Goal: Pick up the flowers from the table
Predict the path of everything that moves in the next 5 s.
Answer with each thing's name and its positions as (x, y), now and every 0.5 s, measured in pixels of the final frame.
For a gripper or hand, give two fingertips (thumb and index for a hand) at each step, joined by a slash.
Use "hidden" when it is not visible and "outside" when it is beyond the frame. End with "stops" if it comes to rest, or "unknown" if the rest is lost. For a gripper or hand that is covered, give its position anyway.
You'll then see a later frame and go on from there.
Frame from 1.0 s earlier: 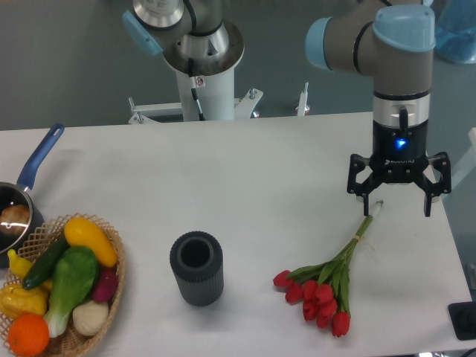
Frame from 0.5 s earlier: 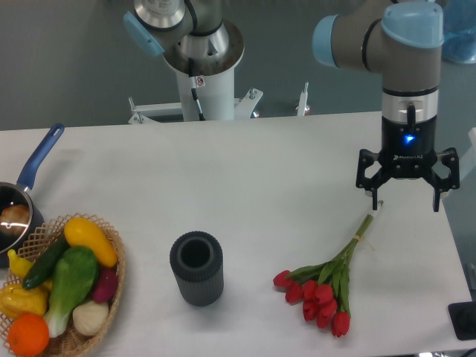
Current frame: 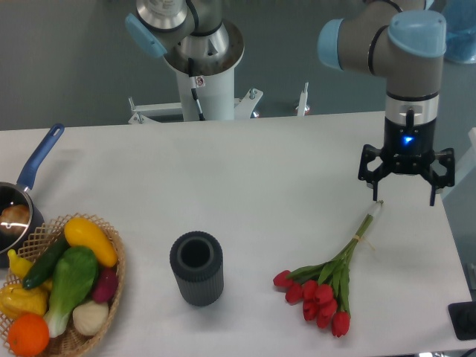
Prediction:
gripper: (429, 203)/(377, 198) (421, 194)/(373, 190) (397, 203)/(353, 195) (382, 218)/(341, 204) (375, 233)/(335, 217) (364, 248)/(326, 230) (373, 248)/(336, 231) (369, 250)/(333, 232) (367, 253)/(330, 236) (365, 255)/(328, 237) (365, 257)/(328, 240)

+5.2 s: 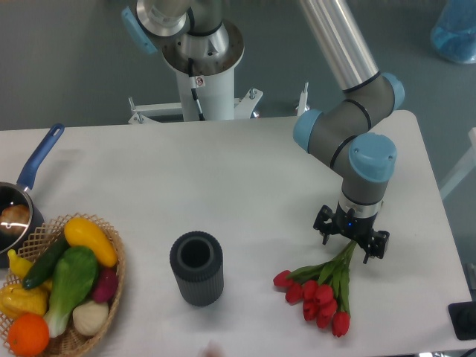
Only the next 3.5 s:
bunch of red tulips: (328, 279) (328, 279) (326, 278) (334, 282) (348, 290) (361, 299) (364, 298) (360, 296)
dark grey ribbed vase: (197, 268) (185, 255) (177, 245) stops
human hand: (187, 356)/(213, 344) (176, 288)/(213, 268) outside outside outside outside outside outside
gripper: (365, 258)/(328, 241) (360, 258)/(331, 244) (352, 255)/(339, 249) (356, 254)/(345, 249) (379, 256)/(366, 252) (374, 253)/(367, 251) (384, 250)/(375, 248) (382, 244)/(372, 242)

